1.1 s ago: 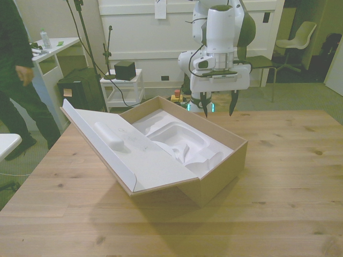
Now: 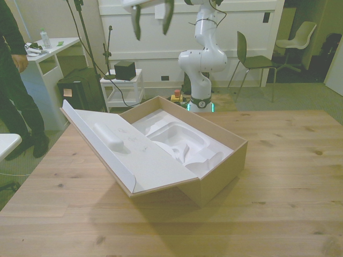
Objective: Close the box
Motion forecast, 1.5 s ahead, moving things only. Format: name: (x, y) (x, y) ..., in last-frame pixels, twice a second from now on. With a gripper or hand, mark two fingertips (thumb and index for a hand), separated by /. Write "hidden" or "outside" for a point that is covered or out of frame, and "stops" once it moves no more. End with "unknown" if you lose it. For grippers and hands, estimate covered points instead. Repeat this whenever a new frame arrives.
robot gripper: (139, 40)/(165, 35) (79, 60)/(99, 57) (35, 99)/(45, 103) (63, 150)/(78, 154)
human hand: (26, 67)/(20, 72) (26, 60)/(22, 66) (26, 56)/(22, 61) (26, 56)/(21, 62)

